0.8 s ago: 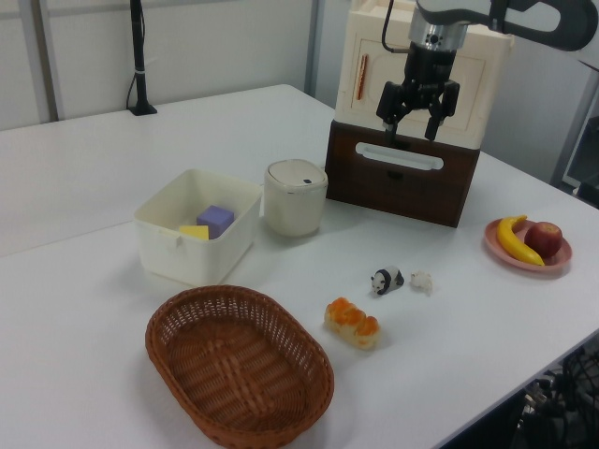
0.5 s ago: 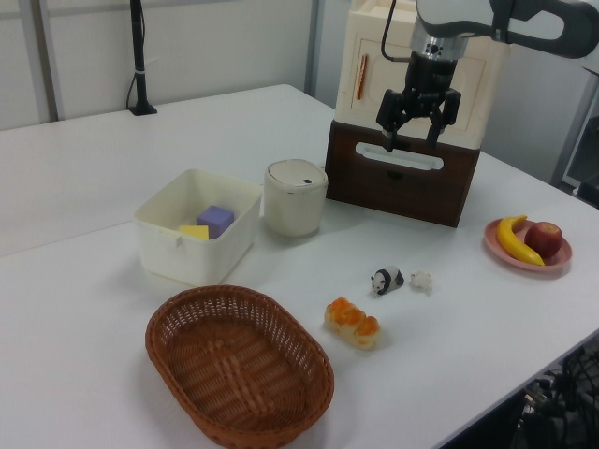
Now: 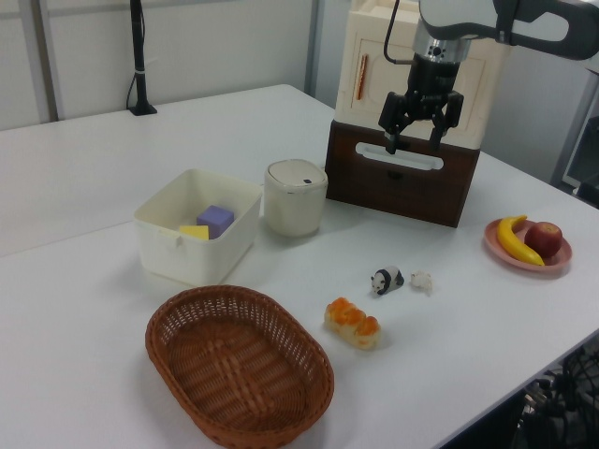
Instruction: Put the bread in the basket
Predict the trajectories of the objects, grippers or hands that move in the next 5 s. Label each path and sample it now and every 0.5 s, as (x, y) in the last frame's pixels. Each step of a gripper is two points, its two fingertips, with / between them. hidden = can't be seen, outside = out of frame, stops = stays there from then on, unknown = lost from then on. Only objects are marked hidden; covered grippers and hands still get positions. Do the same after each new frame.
bread roll: (352, 324) (352, 324) (352, 324) (352, 324) (352, 324) (352, 324) (352, 324) (358, 321) (353, 312) (336, 272) (313, 246)
gripper: (432, 149)/(392, 152) (432, 156)/(393, 159) (419, 186)/(384, 193) (409, 228)/(376, 239) (395, 251)/(363, 265) (374, 286)/(342, 302) (375, 302)/(344, 321) (374, 312)/(350, 331) (360, 313)/(352, 321) (350, 278)/(346, 282) (318, 245)/(313, 248)

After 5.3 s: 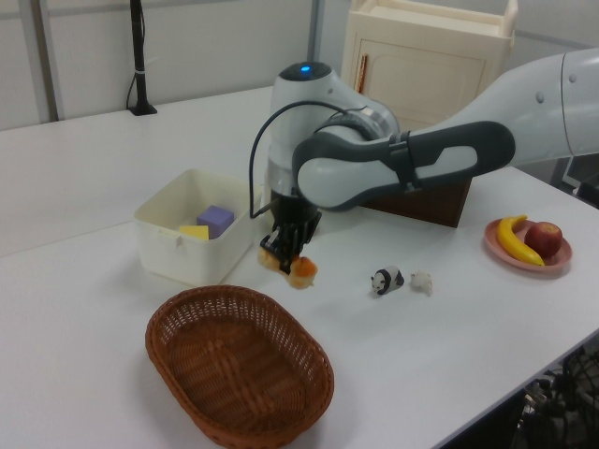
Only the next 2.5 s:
bread roll: (287, 267) (271, 291) (260, 323) (244, 365) (231, 373) (226, 377)
gripper: (290, 268)/(286, 271) (274, 298)/(270, 302) (276, 297)/(259, 315) (283, 283)/(252, 313) (327, 238)/(293, 260) (398, 188)/(363, 204)

